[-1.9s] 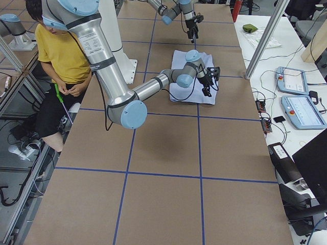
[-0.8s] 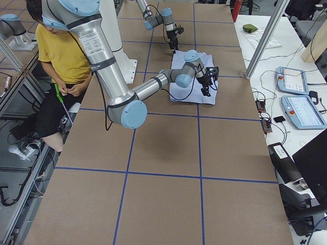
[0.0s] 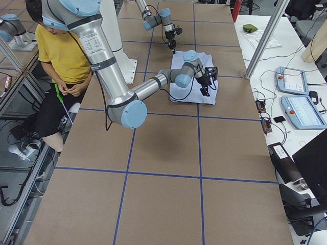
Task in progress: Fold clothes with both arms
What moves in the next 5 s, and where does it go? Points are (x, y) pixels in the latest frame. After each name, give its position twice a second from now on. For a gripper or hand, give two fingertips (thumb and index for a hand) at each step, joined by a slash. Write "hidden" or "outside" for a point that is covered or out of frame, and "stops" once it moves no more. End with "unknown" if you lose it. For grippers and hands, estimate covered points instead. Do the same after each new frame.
light blue shirt: (193, 77) (195, 71) (197, 65) (199, 62) (201, 63) stops
hand on the left: (68, 91)/(67, 94) (59, 67)/(57, 67) (50, 43)/(48, 40) (45, 32)/(43, 27) (45, 32)/(43, 27) (57, 64)/(55, 64) (67, 91)/(66, 96) (67, 91)/(65, 94) stops
robot's left gripper: (175, 54)/(175, 54) (180, 49)/(180, 49) (201, 40)/(201, 40) (217, 41)/(217, 41) (223, 43)/(223, 43) (220, 36)/(217, 42) stops
robot's right gripper: (210, 85)/(209, 96) (210, 85)/(208, 95) (208, 82)/(206, 92) (202, 74)/(200, 84) (197, 69)/(195, 80) (192, 66)/(188, 76) (184, 66)/(178, 74) (183, 69)/(176, 75) (182, 71)/(176, 77) stops

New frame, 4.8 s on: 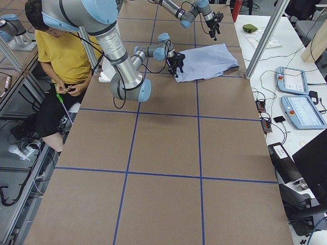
hand on the left: (68, 90)/(65, 93) (67, 90)/(64, 93) (66, 91)/(64, 94) (65, 91)/(63, 94) (65, 86)/(64, 90) (56, 55)/(58, 62) (53, 47)/(57, 55) (59, 65)/(60, 70) (64, 79)/(63, 83) (66, 85)/(65, 88) (68, 88)/(66, 92)
robot's left gripper: (219, 35)/(216, 41) (219, 35)/(216, 41) (219, 35)/(215, 41) (218, 36)/(215, 42) (204, 40)/(201, 43) (181, 42)/(179, 44) (170, 50)/(171, 51) (170, 56)/(172, 57) (170, 56)/(171, 58) (169, 56)/(170, 58) (168, 57)/(169, 59)

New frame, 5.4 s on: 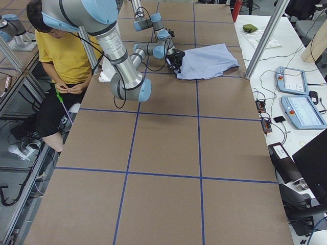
light blue shirt: (202, 62) (199, 64) (185, 67) (171, 70) (172, 72) (174, 74) (176, 74) (178, 75) (180, 75) (182, 75) (184, 76)
robot's left gripper: (168, 58)/(169, 59) (167, 56)/(167, 56) (162, 50)/(162, 50) (155, 40)/(155, 40) (158, 45)/(158, 45) (169, 48)/(169, 48) (184, 55)/(184, 55) (191, 57)/(191, 58) (192, 58)/(192, 58) (194, 55)/(194, 56) (196, 46)/(195, 49)
robot's right gripper: (180, 72)/(180, 72) (177, 73)/(177, 73) (160, 67)/(160, 67) (143, 59)/(143, 59) (155, 58)/(155, 58) (171, 61)/(171, 61) (180, 67)/(180, 67) (187, 73)/(187, 73) (191, 75)/(191, 75) (194, 71)/(194, 72) (191, 63)/(188, 69)

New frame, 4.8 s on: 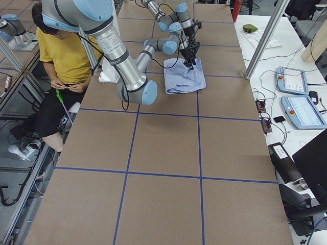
robot's left gripper: (196, 49)/(195, 52) (197, 45)/(195, 48) (197, 45)/(195, 48) (197, 44)/(195, 48) (196, 44)/(194, 47) (188, 34)/(185, 37) (186, 16)/(181, 21) outside/(184, 6) outside outside outside
robot's right gripper: (194, 65)/(192, 69) (186, 66)/(183, 73) (192, 71)/(190, 78) (201, 74)/(200, 81) (206, 69)/(204, 77) (205, 67)/(203, 75) (198, 80)/(200, 89) (186, 119)/(192, 132) (160, 146)/(162, 163) (152, 155)/(152, 173) (151, 156)/(151, 174)

